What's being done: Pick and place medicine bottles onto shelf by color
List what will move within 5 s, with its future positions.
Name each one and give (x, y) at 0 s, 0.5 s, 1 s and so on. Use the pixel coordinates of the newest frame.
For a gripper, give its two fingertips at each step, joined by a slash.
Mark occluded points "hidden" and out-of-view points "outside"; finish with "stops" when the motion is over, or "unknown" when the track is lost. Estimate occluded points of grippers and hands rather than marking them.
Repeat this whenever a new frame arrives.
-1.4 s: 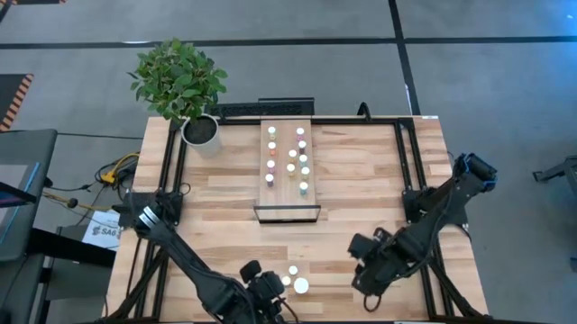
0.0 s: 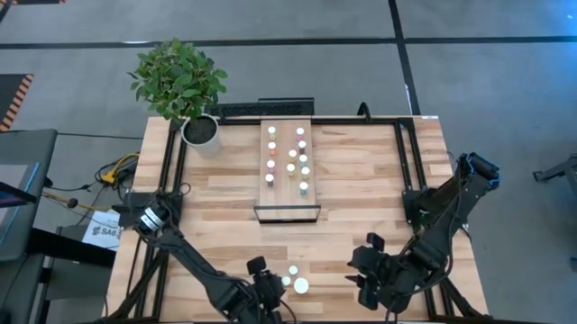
robot's left gripper: (282, 278)/(286, 289) (286, 273)/(289, 283) (286, 273)/(289, 284) (287, 275)/(289, 282) (284, 277)/(286, 284) (308, 254)/(311, 261) (302, 190)/(307, 195) (292, 176)/(296, 181) (294, 180)/(298, 185) (287, 174)/(290, 180) (271, 165)/(274, 171)
robot's right gripper: (345, 278)/(347, 264) (344, 277)/(347, 263) (345, 275)/(347, 262) (346, 274)/(349, 261) (352, 268)/(354, 256) (370, 240)/(372, 227) (383, 215)/(385, 203) (383, 202)/(386, 190) (380, 195)/(385, 183) (379, 191)/(384, 180) (378, 189)/(383, 178)

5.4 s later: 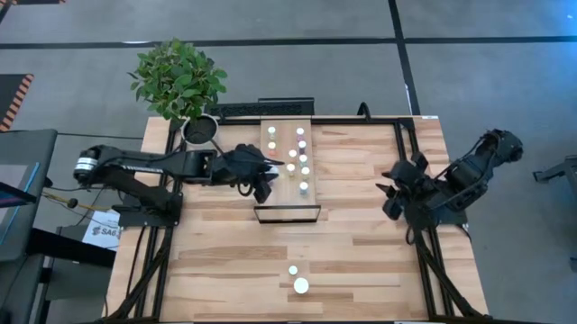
small white-capped yellow bottle: (272, 171) (283, 184) (284, 184) (284, 181) (284, 184) (284, 187) (283, 181) (279, 184) (280, 186) (281, 189) (282, 191)
robot's left gripper: (274, 169)/(277, 174) (283, 181)/(287, 186) (284, 181)/(287, 186) (285, 179)/(288, 184) (285, 179)/(287, 185) (286, 183)/(286, 189) (287, 178)/(286, 184) (282, 180)/(280, 186) (282, 182)/(280, 188) (282, 186)/(280, 192) (284, 187)/(281, 193)
robot's right gripper: (376, 184)/(382, 173) (375, 176)/(382, 167) (374, 172)/(382, 162) (374, 168)/(382, 159) (374, 166)/(383, 157) (374, 166)/(383, 157) (374, 167)/(383, 158) (374, 166)/(382, 157) stops

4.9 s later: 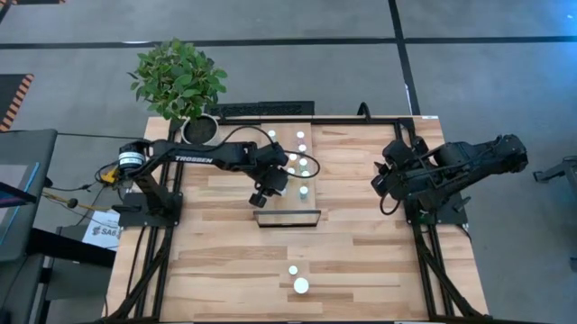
robot's left gripper: (284, 188)/(281, 194) (285, 185)/(283, 191) (288, 182)/(285, 190) (287, 167)/(285, 176) (302, 185)/(302, 196) (300, 254)/(301, 265) (296, 269)/(296, 280) (298, 267)/(295, 278) (296, 264)/(293, 275) (296, 265)/(294, 276) (295, 266)/(290, 281)
robot's right gripper: (374, 161)/(383, 153) (374, 161)/(382, 153) (374, 162)/(382, 153) (374, 162)/(382, 153) (374, 162)/(382, 153) (369, 162)/(377, 154) (369, 180)/(376, 172) (361, 190)/(368, 181) (341, 204)/(349, 195) (357, 205)/(361, 194) (362, 208)/(367, 197)

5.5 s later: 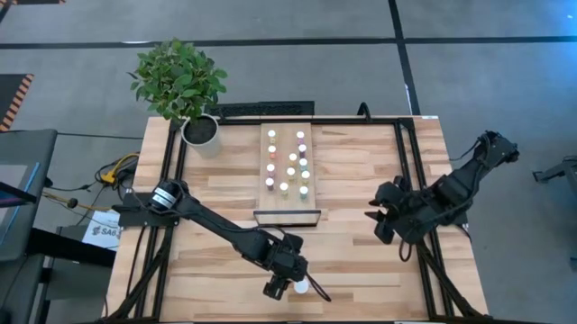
small white-capped gray bottle: hidden hidden hidden hidden hidden (325, 227) (312, 205) hidden (272, 178) (270, 186) (265, 198)
robot's left gripper: (298, 266)/(292, 281) (298, 263)/(293, 278) (296, 265)/(292, 279) (295, 268)/(293, 275) (296, 264)/(294, 270) (324, 243)/(323, 251) (303, 194)/(304, 201) (290, 184)/(289, 189) (273, 179)/(272, 184) (266, 187)/(266, 193) (265, 198)/(263, 203)
robot's right gripper: (364, 214)/(369, 204) (364, 216)/(369, 205) (364, 216)/(369, 205) (364, 215)/(368, 204) (365, 216)/(369, 206) (369, 221)/(372, 210) (371, 225)/(373, 214) (364, 210)/(368, 199) (360, 199)/(365, 189) (359, 194)/(365, 184) (358, 191)/(364, 182)

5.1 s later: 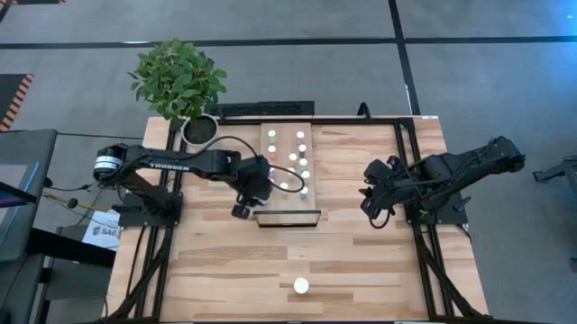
robot's left gripper: (266, 198)/(264, 203) (270, 200)/(267, 205) (269, 203)/(266, 208) (269, 199)/(266, 205) (274, 194)/(270, 205) (269, 179)/(265, 192) (284, 210)/(280, 226) (308, 272)/(305, 288) (316, 290)/(315, 306) (312, 285)/(311, 303) (308, 283)/(307, 303)

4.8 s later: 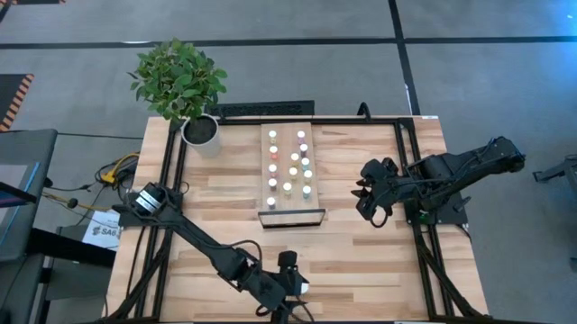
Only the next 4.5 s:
large white-capped bottle: (301, 285) (301, 285) (301, 284) (301, 283) (310, 270) (324, 250) (311, 184) (295, 122) (288, 120) (288, 122)
robot's left gripper: (308, 283)/(307, 302) (309, 277)/(309, 300) (304, 276)/(305, 298) (305, 275)/(306, 290) (312, 276)/(313, 288) (329, 249)/(333, 262) (308, 181)/(314, 192) (290, 119)/(295, 128) stops
robot's right gripper: (350, 193)/(356, 184) (350, 193)/(356, 184) (350, 193)/(356, 184) (349, 193)/(355, 184) (349, 193)/(355, 184) (349, 193)/(355, 184) (348, 193)/(354, 184) (347, 173)/(354, 165) (359, 144)/(368, 137) (355, 157)/(363, 151)

